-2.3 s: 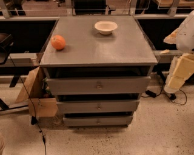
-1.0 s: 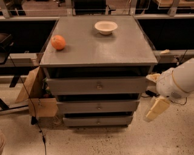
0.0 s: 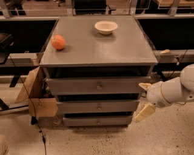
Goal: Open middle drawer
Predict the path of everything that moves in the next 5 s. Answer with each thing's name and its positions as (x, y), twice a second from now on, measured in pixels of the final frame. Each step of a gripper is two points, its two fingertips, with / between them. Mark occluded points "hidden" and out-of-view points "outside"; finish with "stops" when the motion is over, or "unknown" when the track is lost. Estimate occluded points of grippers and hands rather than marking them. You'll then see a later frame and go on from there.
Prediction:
robot gripper: (139, 84)/(135, 121) (134, 89)/(128, 123) (125, 100)/(119, 130) (121, 106)/(115, 133) (118, 106)/(111, 131) (114, 103)/(108, 127) (113, 99)/(106, 122) (114, 97)/(105, 119) (115, 94)/(105, 116) (116, 94)/(106, 115) (117, 94)/(107, 112)

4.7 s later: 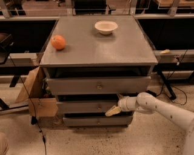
robot gripper: (117, 94)/(106, 115) (117, 95)/(108, 111) (116, 97)/(111, 105) (114, 100)/(111, 106) (114, 101)/(111, 107) (113, 101)/(110, 110) (112, 101)/(107, 117) (112, 101)/(108, 123) (113, 101)/(109, 129) (112, 101)/(108, 124) (111, 101)/(107, 119)

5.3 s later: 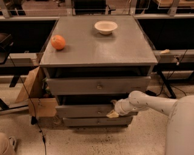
robot gripper: (111, 101)/(107, 116) (110, 103)/(108, 112) (110, 104)/(109, 110) (110, 104)/(109, 110) (110, 104)/(108, 114) (111, 103)/(108, 121) (113, 101)/(111, 128) (113, 103)/(110, 121) (112, 105)/(110, 115) (112, 105)/(110, 113) (112, 105)/(110, 113)

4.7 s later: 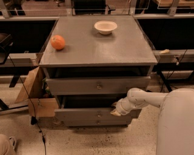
robot gripper: (112, 105)/(110, 113) (112, 105)/(110, 113) (112, 105)/(110, 113) (112, 104)/(109, 121) (113, 101)/(110, 127) (116, 102)/(112, 129) (119, 103)/(115, 131) (118, 105)/(114, 126) (118, 107)/(115, 120) (118, 108)/(115, 117) (118, 108)/(116, 117)

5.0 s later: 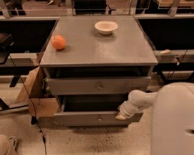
grey wooden drawer: (98, 110) (98, 111) (99, 112) (99, 113) (99, 113) (99, 113) (99, 114) (99, 115) stops
robot gripper: (118, 108)/(116, 117) (117, 110)/(116, 119) (119, 109)/(119, 125) (120, 109)/(122, 132) (119, 108)/(123, 134) (119, 110)/(122, 134) (117, 116)/(118, 131) (117, 120)/(118, 129) (117, 120)/(118, 129) (117, 120)/(118, 129) (117, 122)/(118, 131)

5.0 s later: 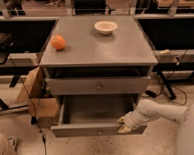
robot gripper: (117, 122)/(118, 131) (117, 120)/(124, 145) (117, 121)/(124, 147) (117, 123)/(121, 143) (117, 127)/(118, 137) stops

